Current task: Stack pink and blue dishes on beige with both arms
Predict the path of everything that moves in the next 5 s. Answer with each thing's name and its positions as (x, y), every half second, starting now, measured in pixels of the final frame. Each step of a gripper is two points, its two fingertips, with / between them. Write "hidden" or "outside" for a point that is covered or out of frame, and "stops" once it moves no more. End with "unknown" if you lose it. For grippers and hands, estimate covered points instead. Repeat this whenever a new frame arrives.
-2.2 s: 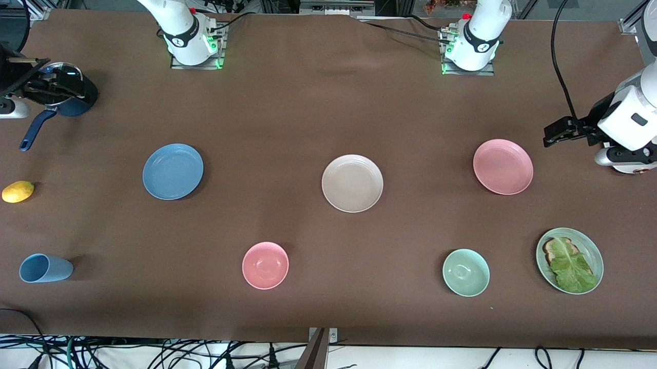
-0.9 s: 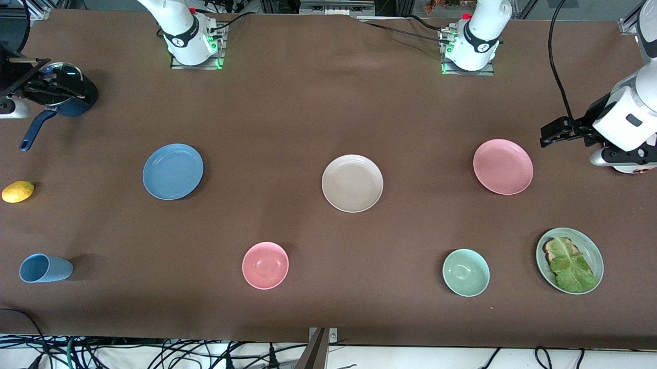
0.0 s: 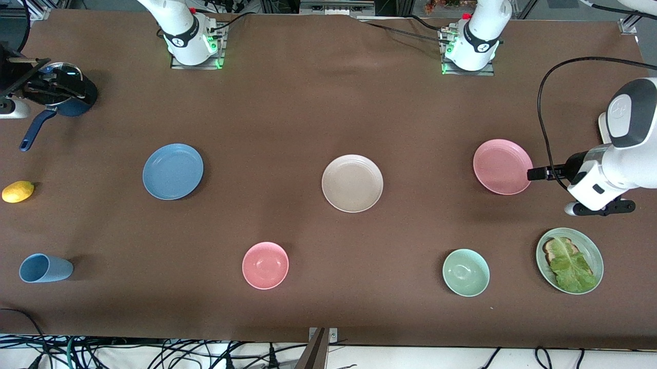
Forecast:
pink plate: (503, 167) (503, 167) (503, 167) (503, 167) (503, 167) (503, 167) (503, 167) (502, 167) (500, 165) (495, 169) (466, 180)
robot's left gripper: (530, 175)/(564, 173) (529, 181)/(558, 182) (532, 169)/(556, 174) (532, 170)/(553, 178) (525, 171)/(543, 180) (521, 167)/(540, 178) (522, 169)/(537, 177) (521, 171)/(529, 176) (525, 175)/(526, 175) (525, 179)/(526, 179) (492, 188)/(493, 188)

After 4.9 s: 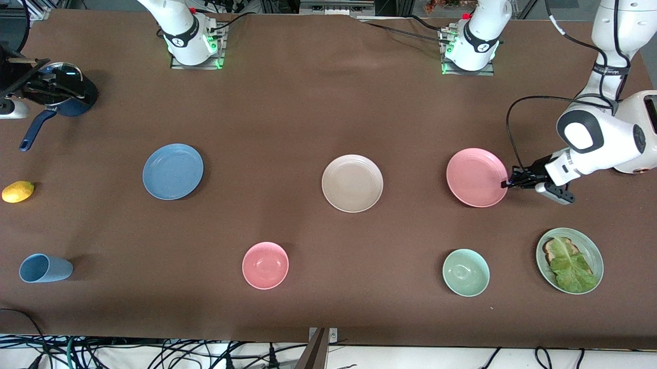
pink plate: (477, 177) (427, 188) (381, 186) (354, 181) (346, 181) (348, 182) stops
robot's left gripper: (502, 186)/(503, 187) (454, 193)/(455, 193) (407, 185)/(408, 185) (380, 179)/(381, 179) (372, 177)/(373, 177) (376, 179)/(377, 178) (378, 181)/(384, 181) (375, 177)/(393, 176) (400, 167)/(423, 168) (436, 177)/(462, 179) (497, 179)/(532, 182)
robot's right gripper: (44, 100)/(85, 100) (44, 100)/(86, 100) (44, 100)/(86, 100) (44, 100)/(86, 100) (44, 100)/(86, 100) (44, 100)/(85, 100) (44, 100)/(85, 100) (44, 100)/(85, 100) (54, 110)/(93, 111) (76, 149)/(108, 152) (107, 165)/(131, 166)

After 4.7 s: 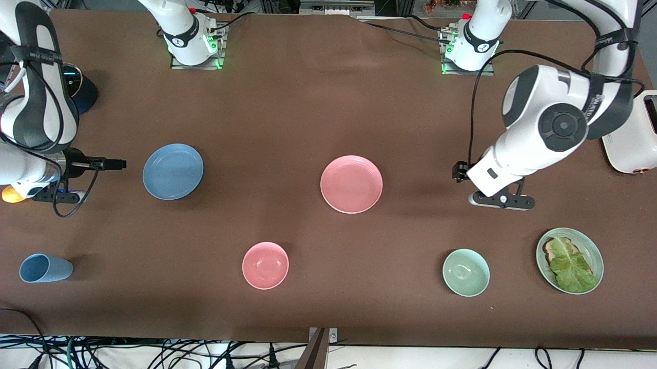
blue plate: (172, 171) (172, 171) (172, 171) (173, 173) (173, 174) (196, 178) (244, 183) (303, 190) (337, 187) (350, 184) (353, 184)
robot's left gripper: (461, 178)/(489, 181) (526, 175)/(563, 175) (551, 161)/(590, 161) (556, 135)/(597, 135) (552, 130)/(593, 130) (551, 131)/(591, 131) (547, 134)/(587, 135) stops
robot's right gripper: (95, 163)/(123, 164) (114, 169)/(136, 169) (130, 172)/(149, 172) (142, 172)/(150, 171) (146, 172)/(147, 172) (158, 173)/(160, 173) (214, 172)/(215, 172) (277, 175)/(278, 175) (314, 176)/(315, 176) (326, 173)/(328, 174) (328, 173)/(329, 174)

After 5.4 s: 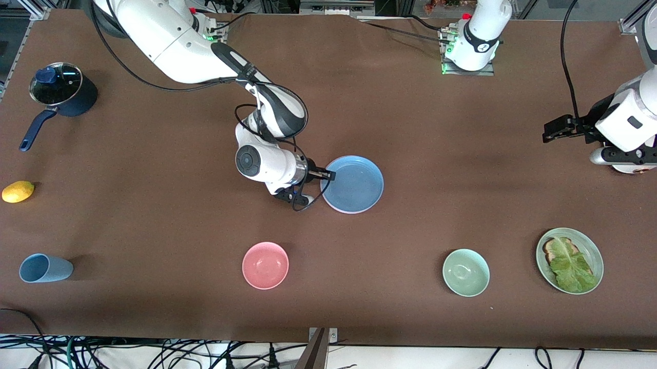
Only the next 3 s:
robot's right gripper: (322, 173)/(334, 176) (286, 174)/(312, 178) (212, 174)/(243, 179) (135, 161)/(169, 166) (64, 128)/(102, 130) (39, 106)/(78, 108) (43, 107)/(83, 108)

